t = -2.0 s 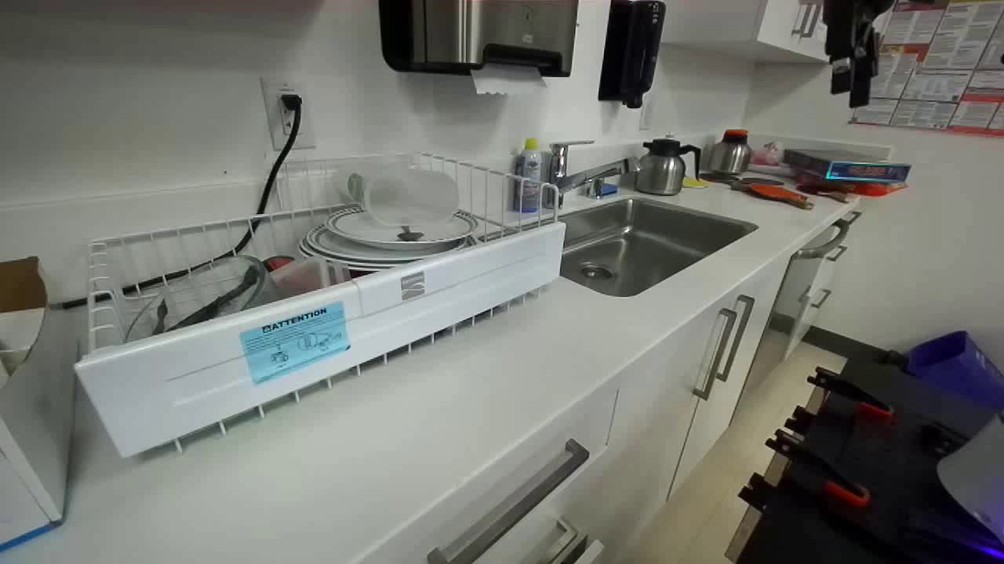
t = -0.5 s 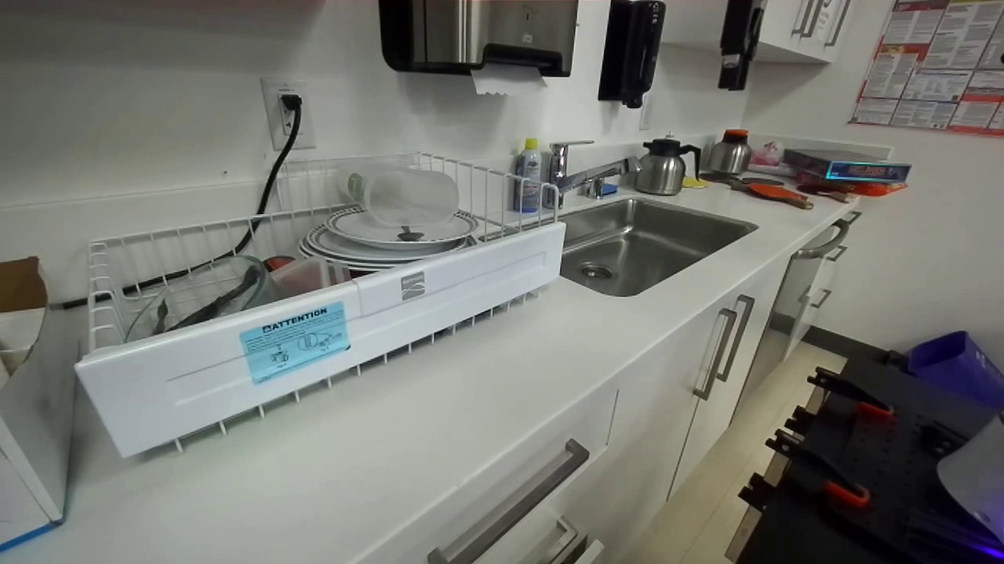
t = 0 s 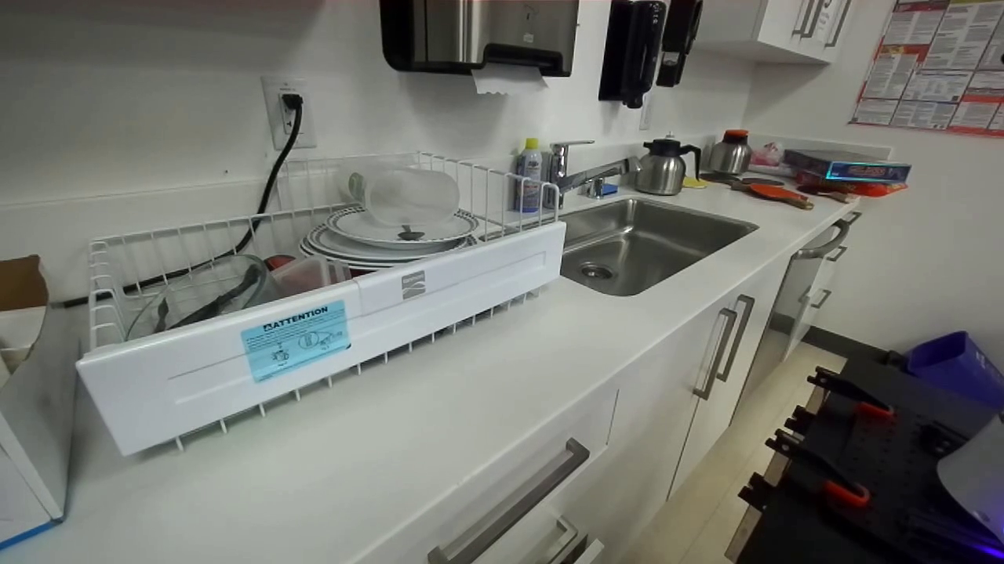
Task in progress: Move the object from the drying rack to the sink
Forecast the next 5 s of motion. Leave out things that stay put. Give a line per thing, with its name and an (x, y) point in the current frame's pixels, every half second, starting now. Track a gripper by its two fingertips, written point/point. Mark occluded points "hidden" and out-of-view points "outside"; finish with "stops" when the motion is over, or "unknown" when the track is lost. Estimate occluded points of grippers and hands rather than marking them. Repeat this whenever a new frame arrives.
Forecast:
gripper: (669, 82)/(664, 85) (657, 80)/(650, 83) (575, 74)/(567, 90) (507, 91)/(497, 114) (467, 124)/(461, 153) (464, 126)/(458, 155) (446, 143)/(443, 182) (429, 143)/(426, 187) (418, 158)/(415, 200) (407, 167)/(406, 184) (397, 164)/(396, 168)

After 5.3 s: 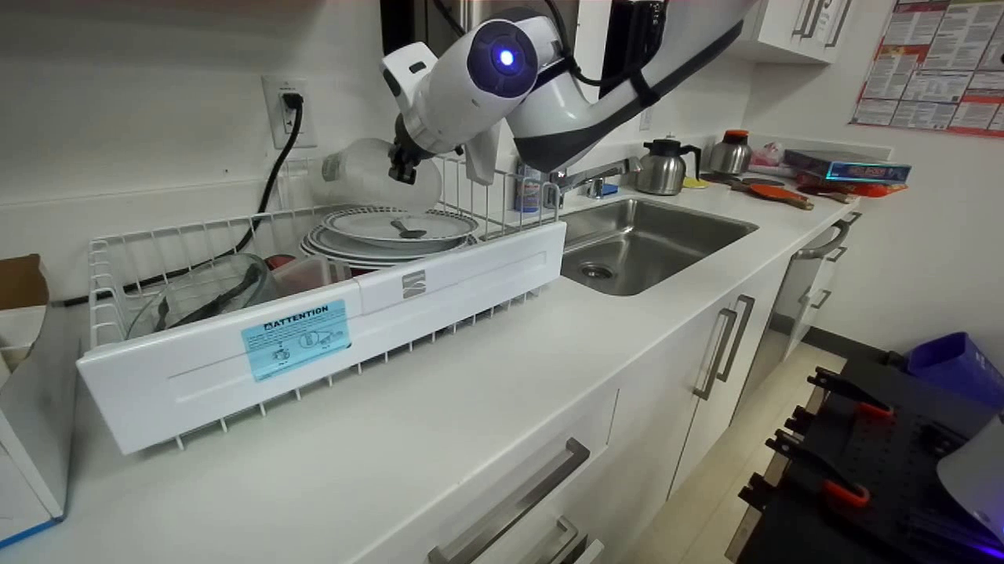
translucent plastic container: (376, 175) (403, 151) (430, 127) (459, 100) (502, 81) (561, 95) (595, 111) (603, 125) (613, 161) (606, 202) (610, 230)
gripper: (392, 154)/(392, 159) (416, 137)/(415, 142) (440, 108)/(440, 114) (460, 67)/(459, 73) (505, 36)/(504, 42) (569, 63)/(568, 68) (604, 81)/(603, 87) (613, 92)/(611, 97) (622, 128)/(620, 132) (608, 173)/(606, 177) (615, 202)/(613, 205)

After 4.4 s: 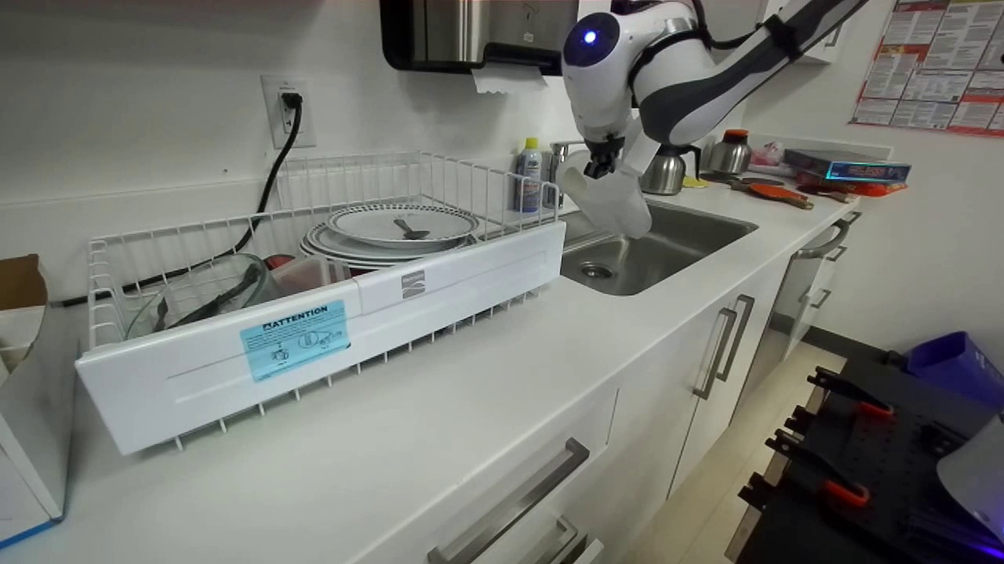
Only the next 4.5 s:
translucent plastic container: (606, 196) (608, 227) (620, 237) (631, 246) (626, 252) (623, 256) (625, 258) (626, 261) stops
gripper: (611, 166)/(609, 169) (610, 198)/(608, 201) (631, 210)/(629, 213) (639, 216)/(637, 218) (631, 219)/(629, 222) (624, 236)/(622, 238) (628, 236)/(624, 240) (630, 221)/(612, 241) (628, 196)/(603, 220) (637, 188)/(615, 209)

